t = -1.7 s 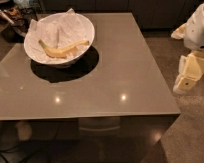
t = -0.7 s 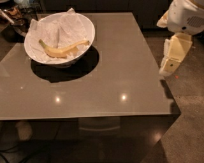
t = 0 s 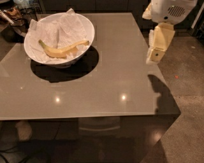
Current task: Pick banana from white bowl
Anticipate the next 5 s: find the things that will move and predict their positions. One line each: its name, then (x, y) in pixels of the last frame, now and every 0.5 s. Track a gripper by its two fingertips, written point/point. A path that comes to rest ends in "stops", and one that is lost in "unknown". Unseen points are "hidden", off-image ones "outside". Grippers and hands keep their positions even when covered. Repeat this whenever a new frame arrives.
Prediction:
robot gripper: (152, 63)/(149, 56) (140, 55)/(139, 48) (129, 47)/(127, 41) (117, 40)/(115, 34) (106, 34)/(104, 28) (93, 35)/(92, 29) (88, 35)/(86, 29) (78, 37)/(77, 30) (71, 39)/(70, 32) (69, 45)/(68, 37) (67, 49)/(66, 40)

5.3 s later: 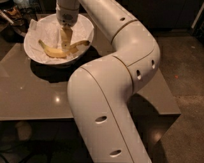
yellow banana: (62, 51) (62, 51) (62, 51) (62, 51) (62, 51) (62, 51) (62, 51) (62, 50) (61, 49) (61, 48) (62, 45)
robot gripper: (65, 51)/(65, 42) (64, 52)/(64, 43) (64, 53)/(64, 44) (64, 53)/(64, 44) (64, 53)/(65, 45) (65, 55)/(66, 46) (66, 57)/(67, 47) (67, 56)/(67, 48) (66, 55)/(66, 49) (66, 54)/(66, 48) (67, 53)/(67, 45)

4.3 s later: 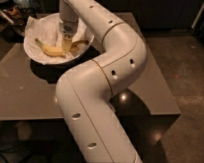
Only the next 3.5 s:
yellow banana: (61, 49) (61, 46) (62, 43) (62, 42) (61, 43) (60, 44) (60, 50) (61, 58)
robot gripper: (66, 55)/(66, 49) (67, 53)/(67, 46) (67, 51)/(67, 44) (68, 51)/(68, 42) (67, 53)/(67, 44) (66, 56)/(66, 45) (66, 62)/(67, 51) (67, 70)/(68, 58)

